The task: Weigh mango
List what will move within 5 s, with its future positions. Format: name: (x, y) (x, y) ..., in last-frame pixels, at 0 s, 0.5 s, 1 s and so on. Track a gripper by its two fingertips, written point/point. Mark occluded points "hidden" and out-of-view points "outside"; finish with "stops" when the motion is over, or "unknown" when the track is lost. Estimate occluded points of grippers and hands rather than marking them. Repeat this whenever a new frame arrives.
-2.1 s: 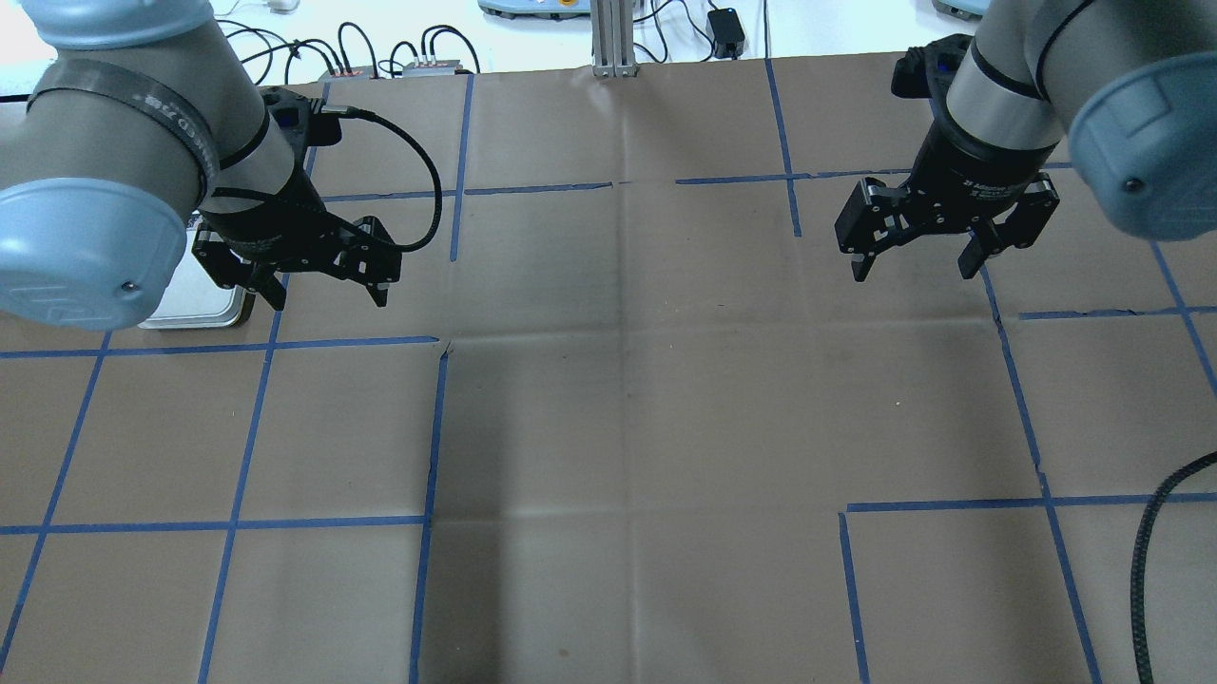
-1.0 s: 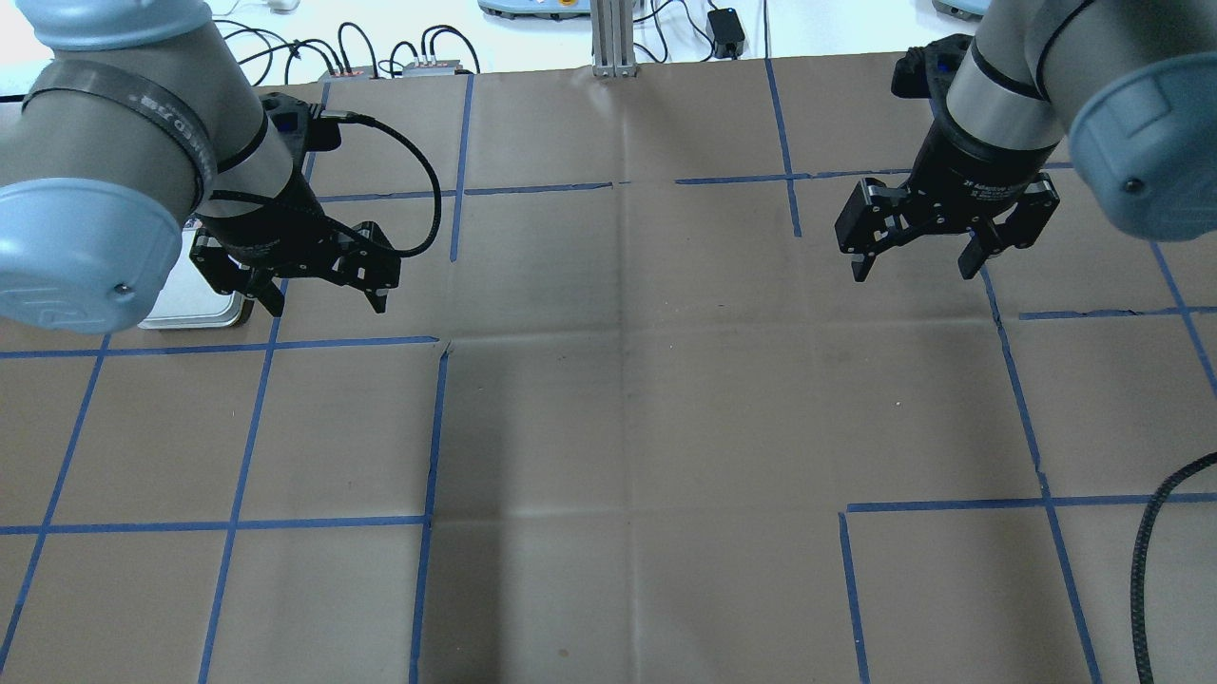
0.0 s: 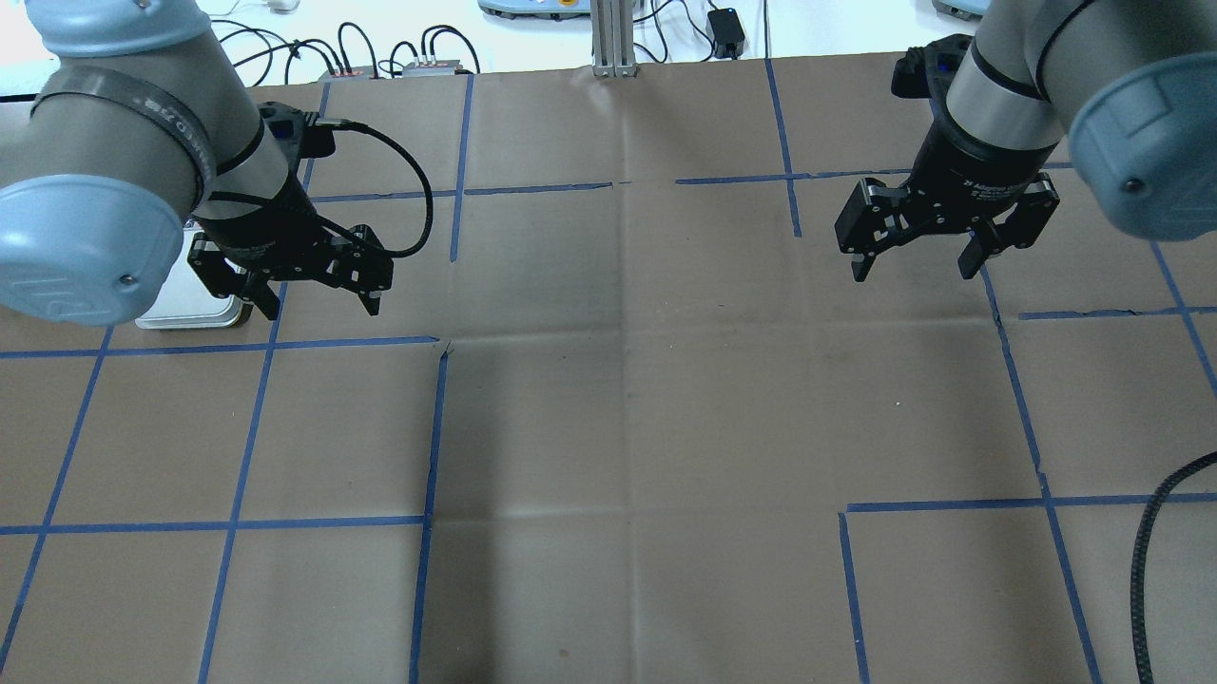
red-yellow mango: hidden (19, 256) (19, 256) (19, 256) (19, 256) (19, 256) (19, 256) (19, 256) (23, 240) (31, 212) (38, 191)
robot's left gripper: (257, 305)/(348, 296) (148, 308)/(235, 283) (60, 260)/(140, 241) (5, 239)/(72, 229) outside/(37, 226) outside/(33, 232) outside/(49, 247) (4, 269)/(56, 261) (15, 276)/(53, 271) outside/(33, 242) (43, 216)/(82, 213)

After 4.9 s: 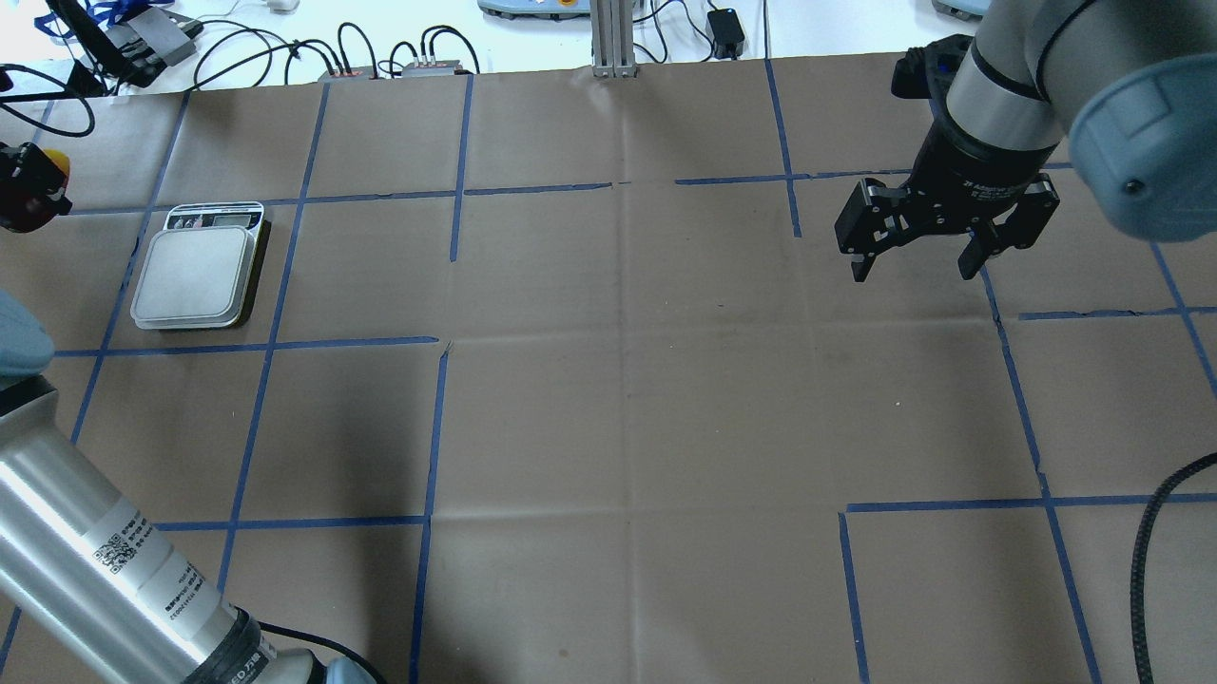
red-yellow mango: (36, 192) (69, 199) (137, 222) (161, 237) (169, 251) stops
robot's left gripper: (26, 212)/(65, 209) (92, 227)/(130, 225) (142, 242)/(179, 242) (154, 260)/(192, 260) (160, 269)/(198, 269) (163, 269)/(201, 269) (151, 268)/(204, 267) (101, 229)/(166, 230) (146, 208)/(223, 208) (276, 204)/(356, 198) (328, 211)/(409, 208)

